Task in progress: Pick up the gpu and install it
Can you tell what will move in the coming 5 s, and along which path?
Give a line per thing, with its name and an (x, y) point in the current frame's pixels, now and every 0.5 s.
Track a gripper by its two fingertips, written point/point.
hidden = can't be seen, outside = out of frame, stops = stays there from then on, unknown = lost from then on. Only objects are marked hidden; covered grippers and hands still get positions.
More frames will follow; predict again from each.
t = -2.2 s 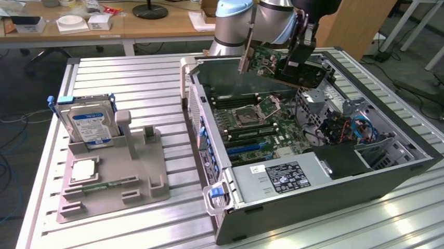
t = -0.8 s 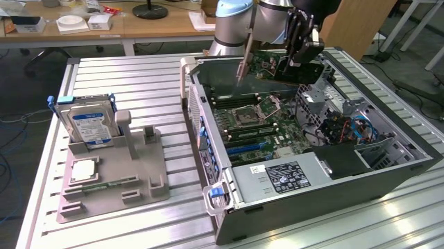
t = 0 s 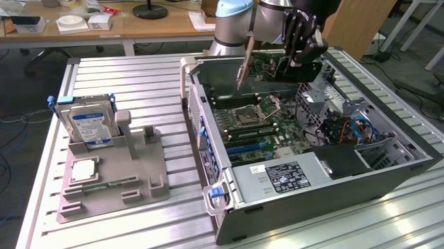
graphics card: (280, 68) (279, 71) (279, 75) (279, 79) (279, 82) (277, 84) (274, 88) (270, 92) (266, 95) (265, 100) (262, 104)
gripper: (285, 71)/(287, 76) (284, 72)/(287, 77) (281, 77)/(285, 82) (283, 81)/(286, 86) (283, 84)/(287, 89) (282, 86)/(286, 91) (280, 89)/(283, 95) (272, 93)/(275, 99) (270, 97)/(273, 102) (269, 100)/(272, 106) (268, 105)/(271, 110)

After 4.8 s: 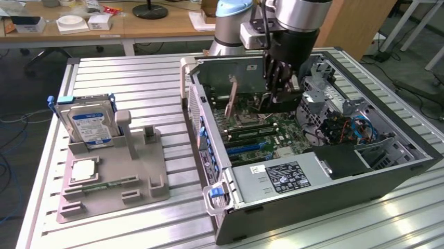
graphics card: (264, 102) (261, 106) (259, 110) (258, 112) (257, 115) (256, 117) (256, 119) (255, 121) (255, 123) (254, 125) (252, 127)
gripper: (268, 103)/(271, 109) (266, 107)/(269, 113) (263, 110)/(266, 116) (261, 113)/(264, 119) (260, 116)/(263, 121) (259, 118)/(262, 123) (259, 120)/(262, 125) (259, 121)/(262, 127) (259, 123)/(262, 129) (258, 125)/(261, 131) (256, 127)/(258, 133)

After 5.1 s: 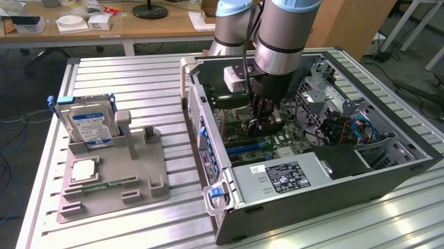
graphics card: (251, 128) (249, 130) (248, 132) (247, 133) (246, 135) stops
gripper: (255, 128)/(258, 133) (254, 130)/(256, 135) (251, 132)/(254, 137) (250, 134)/(253, 139) (249, 135)/(251, 141) stops

